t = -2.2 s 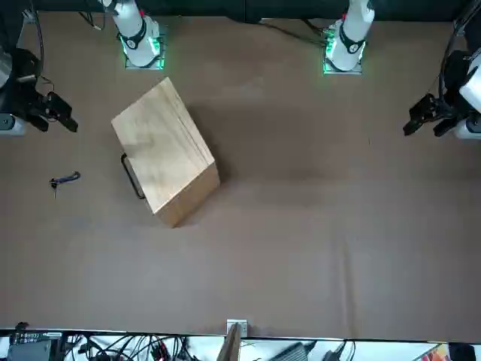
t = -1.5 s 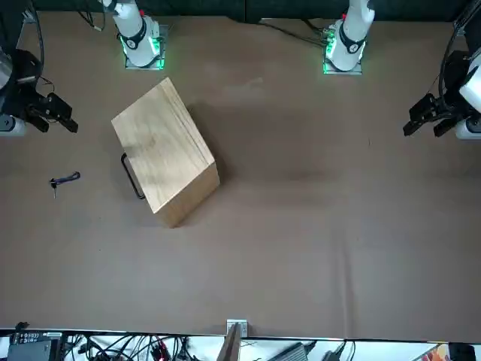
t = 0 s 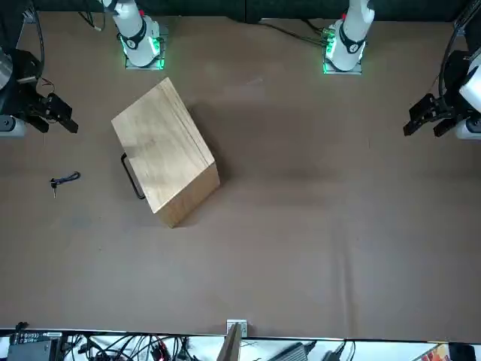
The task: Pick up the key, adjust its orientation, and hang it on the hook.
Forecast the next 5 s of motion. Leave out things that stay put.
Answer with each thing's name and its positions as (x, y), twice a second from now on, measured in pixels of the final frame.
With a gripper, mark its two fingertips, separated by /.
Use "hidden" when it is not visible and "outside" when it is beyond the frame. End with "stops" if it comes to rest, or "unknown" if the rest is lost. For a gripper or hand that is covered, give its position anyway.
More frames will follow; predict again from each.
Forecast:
left gripper: (76, 132)/(46, 131) (62, 132)/(48, 142) (48, 132)/(50, 152) (33, 133)/(41, 162) (22, 135)/(21, 166) (23, 139)/(20, 169) (37, 146)/(34, 175) (51, 154)/(49, 179) (66, 161)/(65, 184) (73, 165)/(73, 187) (75, 169)/(75, 187)

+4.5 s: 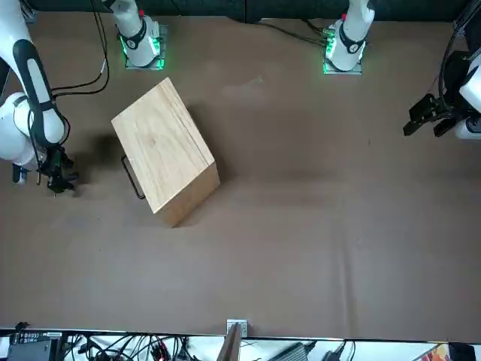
key with blue cord loop: (63, 180) (63, 180) (63, 180) (63, 180) (62, 180) (61, 181) (60, 183) (59, 185) (59, 191) (58, 197) (65, 204)
left gripper: (73, 165)/(73, 187) (75, 169)/(75, 187) (76, 173)/(76, 186) (77, 176)/(76, 183) (77, 174)/(75, 179) (75, 175)/(74, 179) (74, 176)/(72, 181) (72, 178)/(71, 183) (72, 182)/(70, 186) (71, 185)/(69, 189) (77, 190)/(75, 194)

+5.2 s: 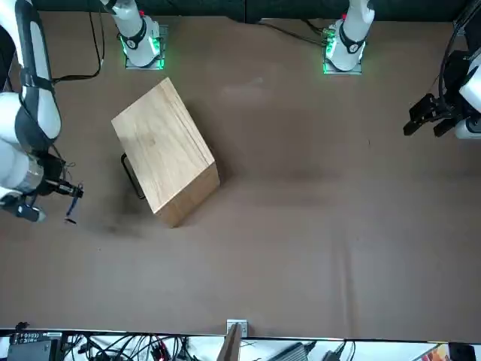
key with blue cord loop: (73, 208) (95, 224) (111, 225) (121, 224) (133, 223) (141, 224) (145, 223) (147, 219) (147, 218) stops
left gripper: (83, 192)/(81, 196) (99, 203)/(98, 208) (110, 205)/(109, 210) (118, 206)/(116, 211) (126, 209)/(123, 215) (131, 212)/(128, 220) (133, 212)/(131, 220) (134, 211)/(132, 219) (134, 209)/(132, 217) (135, 207)/(133, 215) (136, 206)/(135, 213)

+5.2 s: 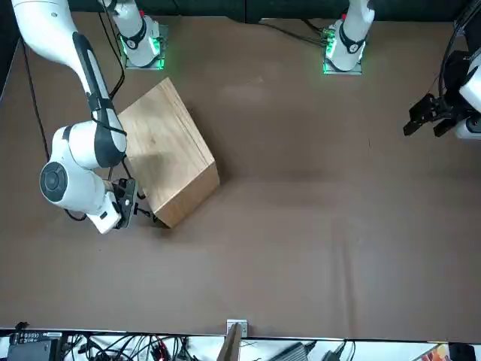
left gripper: (137, 205)/(135, 213) (138, 204)/(135, 213) (140, 196)/(134, 220) (136, 194)/(130, 224) (125, 202)/(117, 232) (112, 188)/(96, 215) (98, 174)/(75, 196) (85, 154)/(57, 166) (71, 133)/(40, 137) (68, 128)/(38, 128) (72, 127)/(42, 126)

